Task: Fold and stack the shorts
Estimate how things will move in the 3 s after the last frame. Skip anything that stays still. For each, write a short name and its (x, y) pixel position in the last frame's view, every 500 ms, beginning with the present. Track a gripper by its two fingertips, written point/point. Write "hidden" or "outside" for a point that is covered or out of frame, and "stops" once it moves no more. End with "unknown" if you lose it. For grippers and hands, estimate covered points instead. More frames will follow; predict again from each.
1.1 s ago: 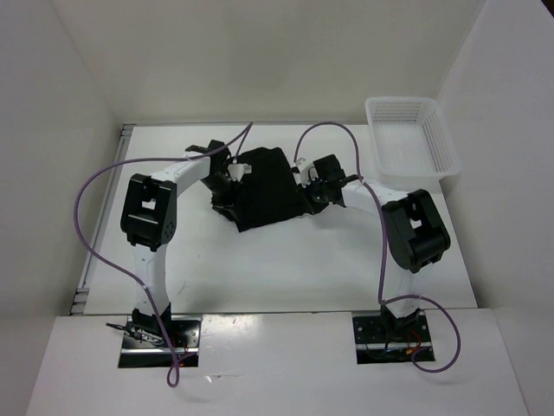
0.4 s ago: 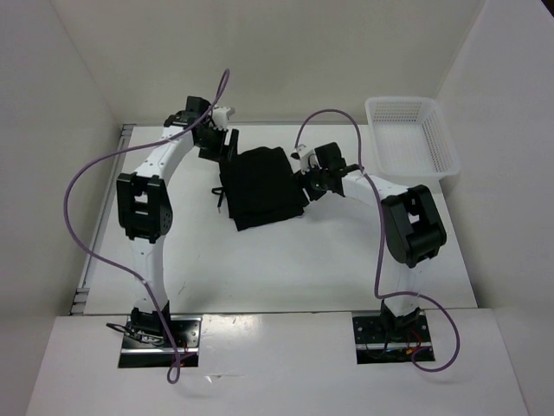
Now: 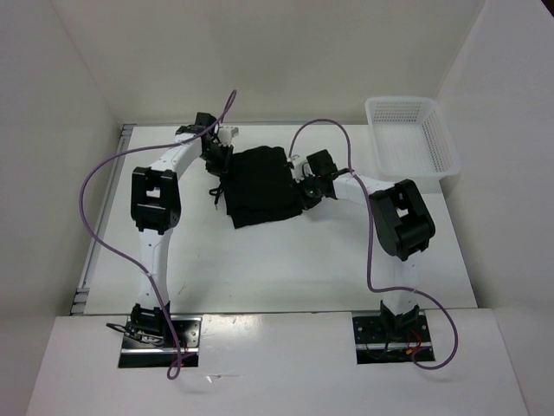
folded black shorts: (260, 186) (263, 198) stops
robot's left gripper: (230, 179)/(231, 179) (231, 184)/(238, 185) (215, 167)/(236, 172) (218, 217)/(239, 224) (219, 199)/(240, 207) (138, 160)/(167, 159) (134, 169)/(161, 166)
robot's right gripper: (297, 207)/(297, 207) (295, 237)/(306, 226) (325, 179)/(344, 163) (348, 163)/(372, 148) (364, 156)/(391, 141) (396, 152)/(428, 142) (395, 159)/(428, 150)

